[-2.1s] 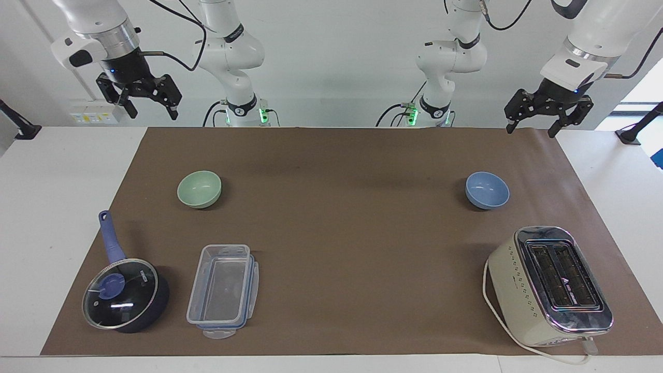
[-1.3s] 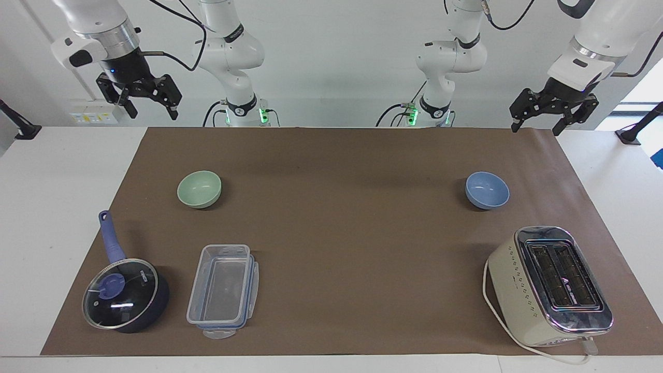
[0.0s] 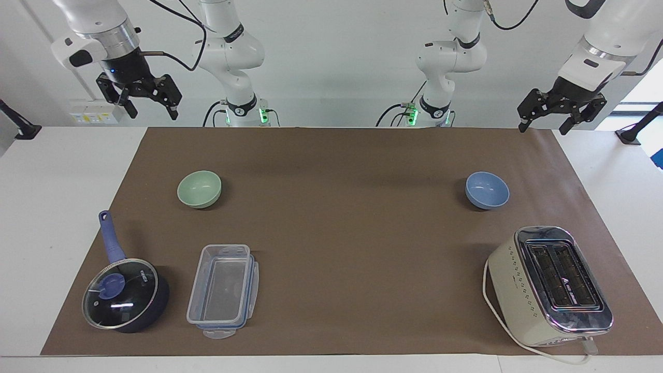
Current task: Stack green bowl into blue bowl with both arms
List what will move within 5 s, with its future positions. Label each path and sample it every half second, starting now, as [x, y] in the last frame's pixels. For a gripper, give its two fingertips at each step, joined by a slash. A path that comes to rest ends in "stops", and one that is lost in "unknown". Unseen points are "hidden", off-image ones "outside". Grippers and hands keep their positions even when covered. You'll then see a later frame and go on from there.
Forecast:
blue bowl: [487, 191] [487, 191] [487, 191] [487, 191] [487, 191] [487, 191] [487, 191] [486, 190] [472, 188] [429, 186] [380, 182]
robot's left gripper: [524, 130]/[562, 131] [530, 131]/[567, 132] [523, 150]/[557, 152] [518, 168]/[548, 171] [496, 186]/[523, 189] [494, 193]/[516, 195] [504, 195]/[506, 195] [506, 193]/[507, 193] [493, 192]/[495, 192] [450, 192]/[451, 192] [387, 180]/[388, 180]

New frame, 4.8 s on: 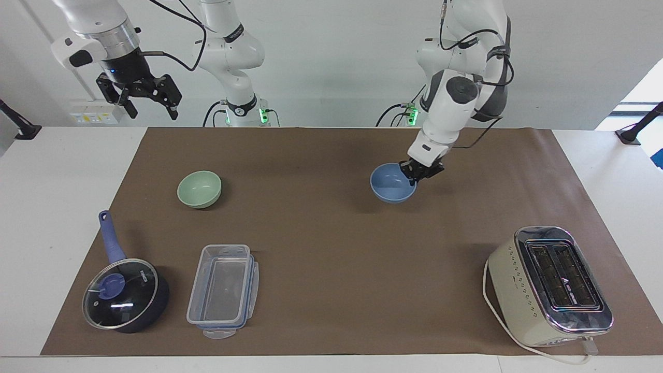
blue bowl: [393, 182] [356, 180] [340, 182] stops
robot's left gripper: [407, 184]/[408, 184] [375, 183]/[377, 183] [357, 185]/[359, 186] [354, 186]/[362, 186] [366, 177]/[394, 181] [453, 149]/[488, 155] [513, 126]/[552, 131] [525, 129]/[565, 133] stops
robot's right gripper: [136, 116]/[174, 117] [136, 116]/[174, 117] [136, 116]/[174, 117] [136, 116]/[174, 117] [136, 115]/[173, 117] [137, 133]/[175, 133] [162, 181]/[193, 176] [163, 190]/[192, 184] [169, 194]/[196, 188] [179, 195]/[186, 193] [175, 192]/[177, 191]

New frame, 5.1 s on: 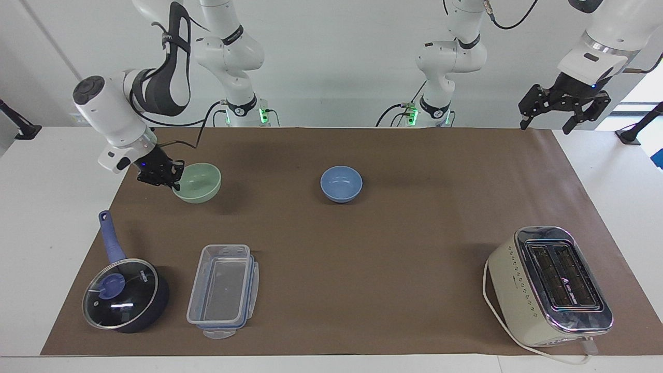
green bowl: [197, 182] [246, 176] [321, 173] [343, 177] [341, 177] [343, 176] [343, 178] stops
robot's right gripper: [176, 189]/[178, 189] [221, 184]/[223, 183] [297, 177]/[298, 177] [322, 179]/[323, 179] [321, 179]/[322, 179] [324, 178]/[325, 178] [323, 180]/[324, 180] [320, 181]/[325, 180] [306, 182]/[329, 181] [262, 178]/[294, 179] [197, 151]/[231, 153]

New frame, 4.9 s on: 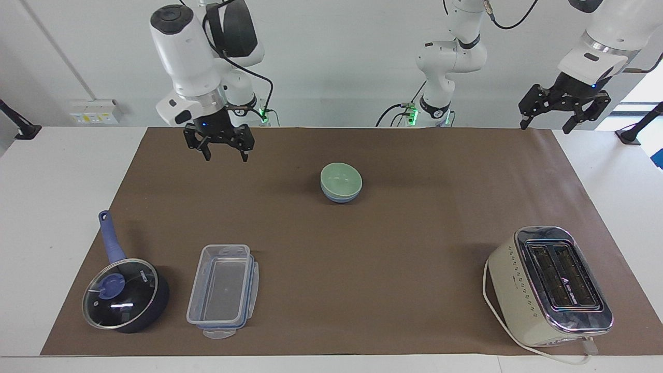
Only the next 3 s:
robot's right gripper: [210, 158]/[244, 159] [165, 143]/[199, 145] [138, 129]/[174, 134] [138, 133]/[176, 133] [133, 119]/[173, 119] stops

